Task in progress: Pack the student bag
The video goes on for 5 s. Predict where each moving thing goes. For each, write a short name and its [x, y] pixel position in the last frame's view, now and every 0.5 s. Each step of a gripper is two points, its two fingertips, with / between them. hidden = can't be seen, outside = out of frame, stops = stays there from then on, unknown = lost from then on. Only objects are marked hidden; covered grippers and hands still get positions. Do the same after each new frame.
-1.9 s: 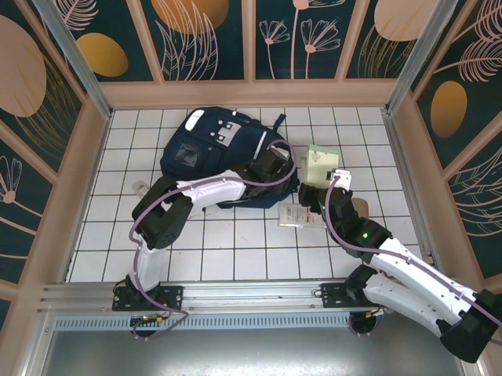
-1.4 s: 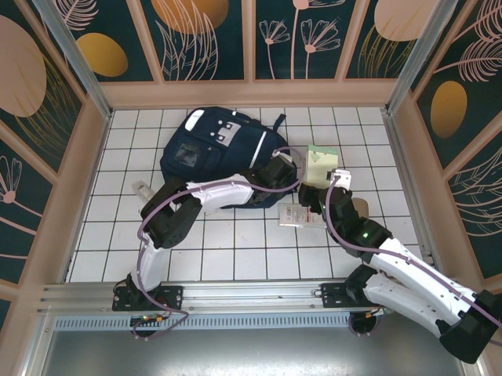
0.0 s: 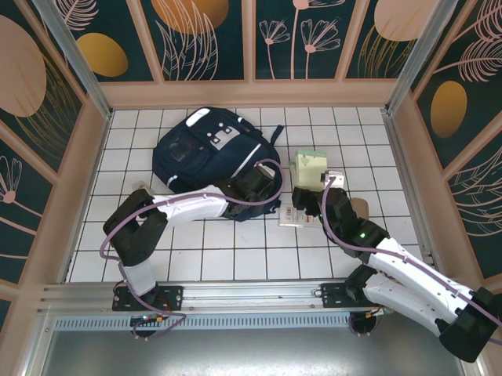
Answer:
yellow-green notepad: [309, 173] [309, 174] [303, 176] [278, 180] [255, 180] [236, 182] [234, 186] [234, 189] [234, 193] stops
robot's left gripper: [253, 190]/[260, 194] [257, 188]/[262, 191] [253, 181]/[254, 181] [232, 147]/[233, 147] [227, 138]/[228, 138] [225, 136]/[227, 136] [225, 137]/[226, 137] [225, 137]/[227, 138] [226, 138]/[227, 138] [230, 144]/[231, 144] [231, 148]/[232, 149]
robot's right gripper: [300, 188]/[325, 189] [300, 189]/[324, 191] [297, 191]/[321, 192] [271, 198]/[295, 195] [240, 181]/[263, 175] [231, 193]/[252, 183] [235, 206]/[255, 193] [237, 211]/[258, 195] [238, 206]/[260, 190] [279, 179]/[306, 179] [345, 184]/[365, 203]

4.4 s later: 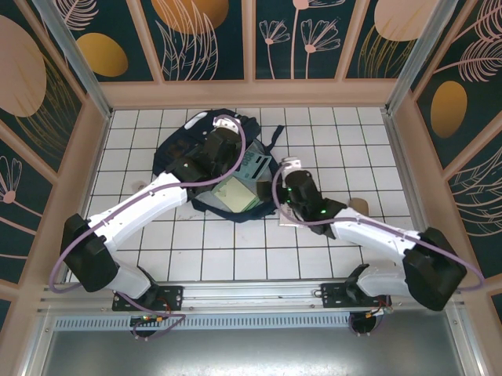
brown oblong case: [358, 219] [358, 219] [358, 219] [354, 218] [339, 209] [306, 192] [273, 174] [255, 164] [247, 159] [239, 154] [239, 153]
robot's right gripper: [262, 182]/[288, 176] [337, 182]/[359, 198] [353, 200]/[371, 222] [344, 207]/[362, 225] [343, 210]/[360, 226] [335, 205]/[349, 215] [274, 174]/[289, 179] [238, 161]/[252, 167] [217, 144]/[238, 156] [226, 152]/[248, 161] [264, 180]/[288, 189]

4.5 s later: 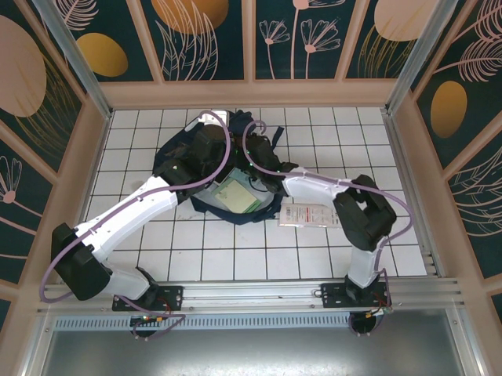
flat white stationery packet: [313, 215] [313, 215] [313, 215] [313, 215] [313, 206] [313, 204] [305, 200] [301, 197] [300, 197] [298, 191] [291, 183]
robot's right gripper: [226, 152]/[248, 161] [265, 180]/[288, 190] [296, 211]/[318, 224] [303, 214]/[321, 231] [305, 195]/[324, 211] [314, 188]/[335, 204] [314, 191]/[336, 205] [291, 175]/[313, 187] [296, 187]/[316, 202] [289, 179]/[308, 194] [284, 178]/[293, 185]

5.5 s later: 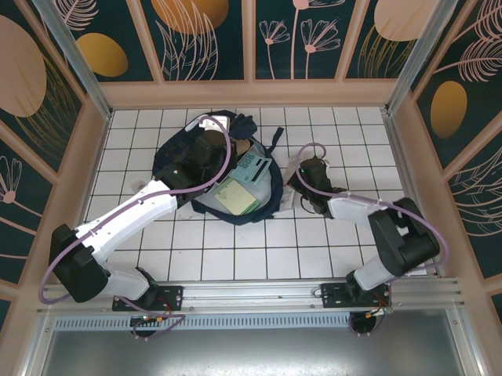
flat white stationery packet: [292, 179] [289, 173] [252, 172] [215, 171] [208, 174] [211, 176] [212, 176] [205, 180] [203, 183] stops
robot's left gripper: [225, 139]/[226, 139] [224, 138]/[225, 138] [225, 132]/[226, 132] [226, 132]/[227, 132] [224, 132]/[225, 132] [224, 134]/[225, 134] [224, 133]/[225, 133] [223, 132]/[224, 133] [223, 133]/[224, 133] [220, 132]/[232, 134] [186, 148]/[214, 143]
robot's right gripper: [296, 176]/[297, 176] [297, 167]/[297, 167] [244, 166]/[244, 166] [221, 164]/[221, 164] [216, 166]/[217, 166] [213, 178]/[225, 174] [220, 167]/[228, 165] [210, 166]/[213, 165] [201, 177]/[212, 173] [233, 178]/[251, 172] [265, 170]/[287, 166]

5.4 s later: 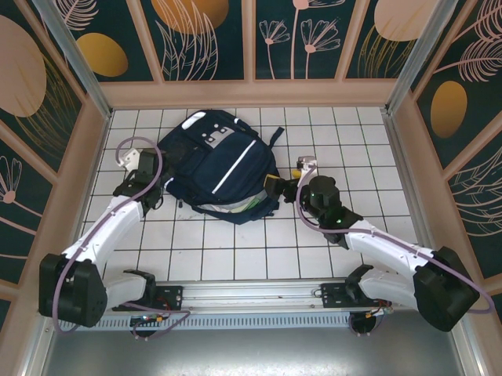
small clear plastic case: hidden hidden hidden hidden hidden [207, 190] [223, 200] [238, 206] [243, 204] hidden hidden
robot's left gripper: [141, 181]/[160, 165] [141, 204]/[155, 191] [144, 203]/[153, 194] [142, 197]/[150, 188] [171, 188]/[181, 182] [203, 203]/[213, 202] [217, 212]/[228, 213] [228, 218]/[238, 221] [235, 210]/[246, 213] [233, 196]/[243, 199] [232, 191]/[245, 195]
robot's right gripper: [269, 176]/[292, 172] [271, 175]/[294, 171] [270, 175]/[293, 172] [270, 175]/[292, 173] [271, 178]/[290, 177] [260, 171]/[272, 173] [252, 175]/[253, 176] [242, 156]/[243, 156] stops

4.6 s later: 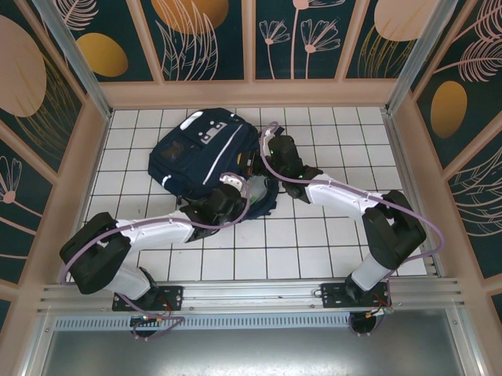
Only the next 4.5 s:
robot's left gripper: [234, 195]/[244, 199] [232, 190]/[246, 195] [228, 193]/[247, 199] [188, 200]/[212, 196] [167, 209]/[186, 202] [163, 212]/[179, 203] [172, 206]/[185, 201] [179, 204]/[186, 202] [195, 211]/[199, 210] [211, 213]/[219, 210]
robot's right gripper: [239, 158]/[240, 158] [238, 155]/[239, 155] [242, 158]/[243, 158] [253, 174]/[257, 175] [258, 174]/[263, 175] [258, 177]/[264, 178] [265, 174]/[270, 174] [265, 175]/[271, 176] [265, 174]/[270, 175] [269, 172]/[277, 173]

